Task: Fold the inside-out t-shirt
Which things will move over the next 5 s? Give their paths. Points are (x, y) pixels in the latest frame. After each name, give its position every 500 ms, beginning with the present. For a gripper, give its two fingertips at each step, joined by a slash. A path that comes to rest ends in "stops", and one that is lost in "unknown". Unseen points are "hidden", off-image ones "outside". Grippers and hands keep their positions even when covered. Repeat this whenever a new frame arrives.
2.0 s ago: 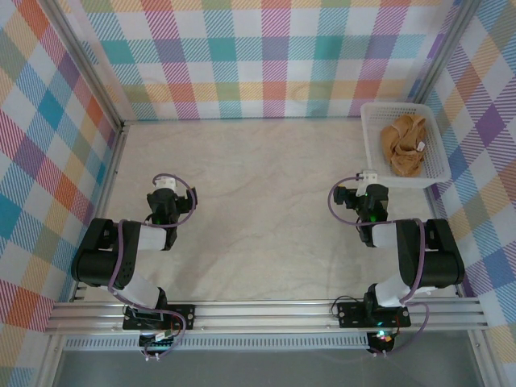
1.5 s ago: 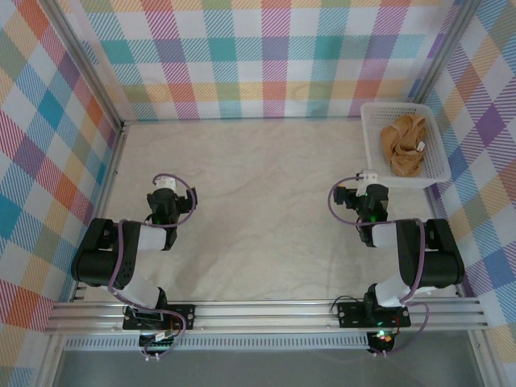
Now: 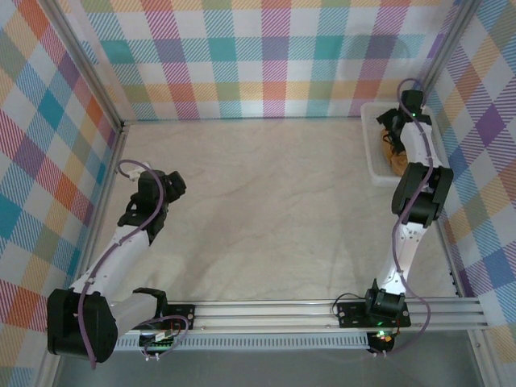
brown t-shirt: (404, 144) (404, 144) (403, 145) (392, 148) (365, 145) (332, 134) (298, 151) (271, 180) (268, 177) (268, 176) (263, 171)
white plastic basket: (405, 143) (405, 143) (405, 143) (401, 144) (394, 146) (390, 148) stops
robot's left gripper: (148, 192)/(173, 178) (143, 194)/(169, 177) (141, 196)/(167, 179) (144, 196)/(169, 180) (158, 195)/(181, 180) (163, 199)/(185, 185) (161, 195)/(184, 182) (184, 203)/(203, 190) (230, 194)/(245, 187) (250, 187)/(252, 185) (215, 168)/(215, 168)
robot's right gripper: (386, 123)/(399, 143) (390, 135)/(397, 152) (394, 141)/(394, 142) (379, 142)/(379, 142) (363, 140)/(363, 140) (344, 108)/(344, 108) (300, 95)/(300, 95) (244, 133)/(262, 136) (294, 187)/(307, 192) (290, 196)/(299, 201) (303, 176)/(303, 176)

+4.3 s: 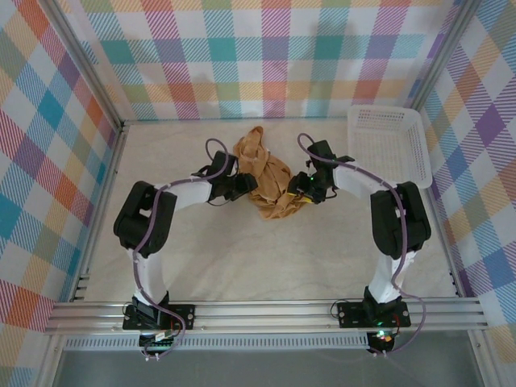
brown t-shirt: (268, 177) (266, 174) (258, 167) (258, 176) (257, 186) (257, 195) (257, 195) (256, 194) (250, 194) (236, 192) (223, 191)
robot's left gripper: (246, 191)/(255, 186) (242, 182)/(242, 182) (187, 144)/(187, 144) (141, 122)/(141, 122) (165, 137)/(165, 137) (194, 170)/(194, 170) (194, 174)/(194, 174) (192, 174)/(192, 174) (178, 156)/(178, 155) (130, 105)/(130, 105) (88, 102)/(89, 102)
robot's right gripper: (291, 192)/(304, 198) (294, 193)/(294, 193) (316, 145)/(316, 145) (325, 122)/(325, 122) (302, 131)/(302, 131) (301, 185)/(310, 188) (304, 218)/(313, 222) (307, 221)/(309, 221) (307, 172)/(307, 172) (324, 107)/(324, 107) (335, 117)/(335, 117)

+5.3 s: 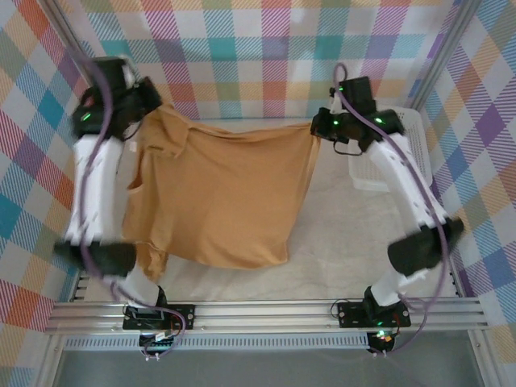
brown t-shirt: (214, 190) (220, 193) (225, 196) (243, 215) (248, 225) (248, 230) stops
robot's left gripper: (152, 94)/(152, 94) (177, 163)/(198, 149) (172, 201)/(193, 185) (199, 177)/(221, 165) (184, 187)/(207, 175) (169, 192)/(191, 179) (180, 182)/(204, 171) (183, 186)/(207, 175) (184, 193)/(207, 182) stops
robot's right gripper: (315, 126)/(315, 126) (298, 166)/(308, 169) (282, 188)/(289, 190) (273, 244)/(281, 245) (273, 202)/(279, 203) (287, 221)/(294, 223) (266, 186)/(275, 187) (261, 180)/(267, 182) (264, 174)/(265, 174) (263, 180)/(273, 181) (262, 187)/(271, 188)

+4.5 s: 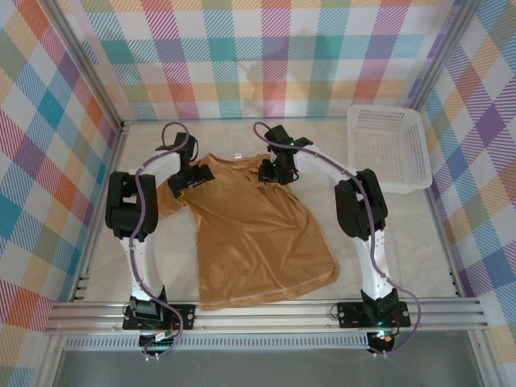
brown t-shirt: (248, 230) (248, 230) (248, 229) (245, 223) (243, 222) (242, 221) (241, 220) (243, 208) (241, 191) (239, 186) (239, 186)
robot's left gripper: (184, 193)/(206, 182) (183, 193)/(205, 181) (182, 192)/(204, 181) (178, 192)/(200, 180) (181, 186)/(203, 174) (183, 187)/(204, 174) (189, 185)/(212, 174) (201, 177)/(223, 168) (196, 161)/(218, 150) (198, 191)/(223, 181) (202, 208)/(227, 198)
robot's right gripper: (263, 180)/(273, 181) (262, 187)/(271, 188) (266, 175)/(266, 175) (335, 141)/(344, 145) (282, 155)/(293, 159) (290, 149)/(298, 153) (293, 159)/(303, 162) (277, 173)/(287, 176) (293, 149)/(301, 153) (309, 204)/(317, 207) (311, 217)/(318, 220)

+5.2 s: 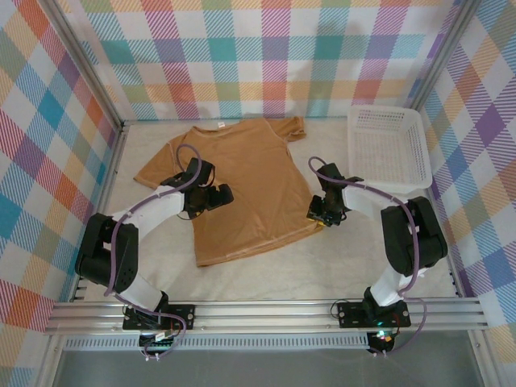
brown t-shirt: (239, 186) (239, 186) (238, 186) (238, 186) (245, 185) (247, 182) (248, 174) (245, 175) (243, 169) (240, 169) (242, 176)
robot's left gripper: (203, 208)/(227, 199) (213, 208)/(238, 207) (266, 217)/(288, 232) (263, 212)/(283, 223) (231, 207)/(242, 208) (221, 214)/(221, 214) (262, 181)/(262, 181) (262, 184)/(263, 184) (266, 157)/(267, 157) (245, 158)/(246, 158) (220, 160)/(221, 160)
robot's right gripper: (311, 218)/(318, 221) (314, 215)/(315, 215) (309, 203)/(309, 203) (315, 199)/(315, 199) (326, 188)/(326, 189) (327, 187)/(327, 187) (323, 170)/(330, 174) (279, 213)/(279, 213) (234, 161)/(249, 171) (229, 176)/(234, 178) (257, 177)/(257, 178)

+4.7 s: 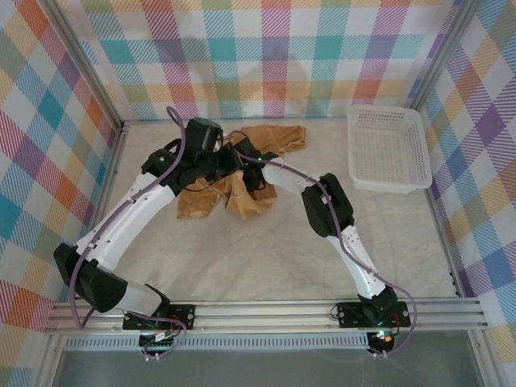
brown t-shirt: (239, 170) (244, 180) (249, 191) (253, 201) (252, 200) (253, 201) (251, 196) (246, 185) (241, 174) (240, 178) (240, 186)
robot's left gripper: (237, 162)/(237, 162) (214, 163)/(215, 163) (188, 188)/(188, 188) (200, 189)/(200, 189) (198, 188)/(214, 180) (237, 190)/(255, 188) (255, 182)/(271, 184) (257, 179)/(257, 179) (207, 122)/(207, 122) (224, 150)/(224, 150) (225, 149)/(225, 149)
robot's right gripper: (239, 180)/(239, 180) (260, 165)/(260, 165) (263, 152)/(263, 152) (255, 180)/(255, 180) (261, 179)/(261, 179) (271, 177)/(284, 185) (288, 179)/(300, 187) (267, 183)/(273, 188) (296, 174)/(296, 174) (286, 185)/(297, 190) (238, 163)/(250, 170)

